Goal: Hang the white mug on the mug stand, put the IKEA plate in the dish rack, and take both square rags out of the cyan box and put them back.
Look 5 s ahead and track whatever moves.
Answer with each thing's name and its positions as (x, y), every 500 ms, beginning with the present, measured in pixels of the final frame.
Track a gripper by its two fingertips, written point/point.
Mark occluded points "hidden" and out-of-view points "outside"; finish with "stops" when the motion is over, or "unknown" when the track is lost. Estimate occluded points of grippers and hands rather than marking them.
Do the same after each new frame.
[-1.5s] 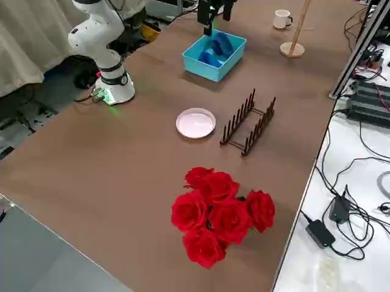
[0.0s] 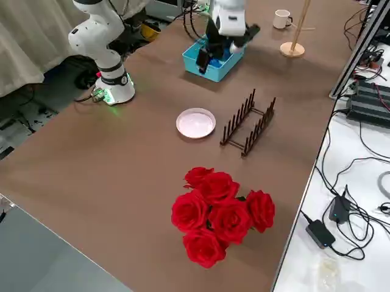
white mug: (282, 19) (282, 19) (282, 19) (282, 19) (282, 19) (282, 19) (282, 19) (291, 13) (303, 4) (309, 2) (313, 1)
pink plate: (196, 123) (196, 123) (196, 123) (196, 123) (196, 123) (196, 123) (196, 123) (198, 119) (201, 113) (207, 99) (213, 83)
robot's left gripper: outside outside outside outside (293, 8)/(296, 2) (283, 12)/(286, 8) (285, 14)/(286, 13) (293, 8)/(293, 7) outside outside outside
robot's right gripper: (202, 73)/(216, 61) (189, 102)/(200, 88) (183, 122)/(192, 108) (184, 141)/(193, 127) (187, 145)/(195, 132) (189, 144)/(195, 134) (190, 144)/(194, 137) (193, 141)/(194, 140) (194, 130)/(195, 129) (196, 106)/(196, 106) (210, 73)/(210, 73)

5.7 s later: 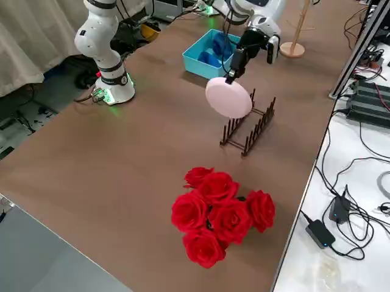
white mug: (310, 2) (309, 8) (308, 14) (307, 18) (305, 17) stops
pink plate: (229, 97) (233, 103) (238, 110) (242, 115) (243, 119) (244, 122) (243, 125) (241, 127) stops
dark blue rag: (222, 45) (222, 45) (222, 45) (222, 45) (222, 45) (222, 45) (222, 45) (221, 46) (220, 46) (225, 34) (230, 22)
robot's left gripper: outside outside (301, 1)/(301, 1) (300, 4)/(305, 0) outside outside (237, 2)/outside (220, 30)/(232, 26) (211, 48)/(223, 44) (220, 50)/(224, 48) (229, 28)/(231, 27)
robot's right gripper: (228, 82)/(228, 83) (236, 93)/(236, 93) (238, 96)/(239, 96) (240, 100)/(240, 101) (240, 104)/(240, 104) (241, 109)/(241, 109) (240, 112)/(240, 112) (239, 115)/(240, 116) (238, 114)/(240, 118) (238, 108)/(244, 118) (240, 99)/(248, 105)

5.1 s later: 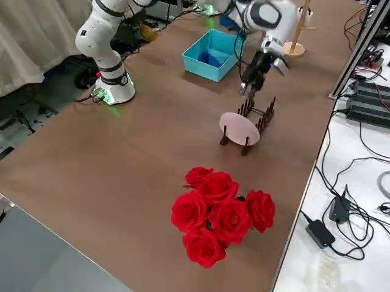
dark blue rag: (231, 20) (247, 17) (264, 14) (273, 11) (277, 8) (279, 7) (278, 13) (274, 19) (267, 25) (268, 21) (272, 13)
bright blue rag: (209, 60) (209, 60) (209, 60) (209, 60) (209, 60) (209, 60) (209, 60) (209, 60) (210, 60) (214, 52) (216, 60)
robot's left gripper: (235, 20)/(236, 19) outside (272, 1)/(273, 1) (273, 21)/(273, 20) (278, 11)/(279, 11) (281, 5)/(282, 4) (282, 12)/(282, 11) (272, 25)/(273, 24) (266, 30)/(267, 29) (270, 22)/(270, 21) (274, 10)/(274, 9)
robot's right gripper: (241, 92)/(249, 97) (226, 50)/(241, 45) (205, 32)/(218, 19) (218, 40)/(226, 26) (217, 46)/(225, 34) (211, 49)/(222, 41) (204, 52)/(214, 44) (203, 62)/(212, 55) (206, 63)/(209, 61) (213, 48)/(213, 48) (217, 43)/(217, 42)

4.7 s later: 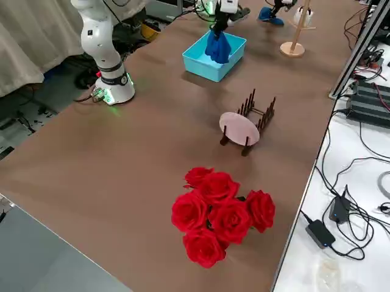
dark blue rag: (270, 16) (274, 10) (277, 4) hidden hidden hidden hidden (229, 28) (226, 43) (225, 47) (224, 47)
bright blue rag: (218, 47) (215, 68) (212, 89) (203, 109) (194, 129) (195, 130) (203, 118) (210, 106) (209, 75) (208, 63) (207, 56)
robot's left gripper: (272, 17)/(272, 17) (275, 5)/(276, 5) outside outside outside outside (244, 12)/(245, 11) (229, 27)/(230, 26) (229, 32)/(232, 30) (234, 29)/(238, 28) outside
robot's right gripper: (216, 39)/(217, 39) (215, 50)/(216, 50) (209, 81)/(209, 81) (193, 120)/(193, 119) (178, 140)/(179, 139) (196, 125)/(196, 124) (206, 110)/(206, 110) (209, 97)/(210, 97) (207, 65)/(207, 65) (205, 35)/(205, 34) (204, 26)/(204, 26)

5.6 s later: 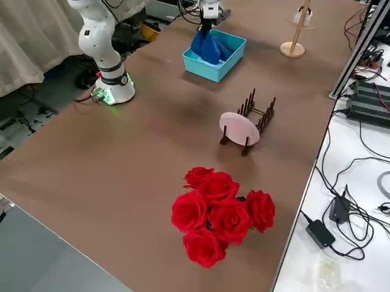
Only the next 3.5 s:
bright blue rag: (206, 47) (207, 52) (207, 56) (208, 60) stops
robot's right gripper: (204, 39)/(205, 38) (206, 49)/(214, 42) (216, 54)/(228, 42) (214, 48)/(227, 34) (209, 34)/(227, 21) (212, 35)/(231, 22) (212, 34)/(230, 21) (210, 35)/(227, 22)

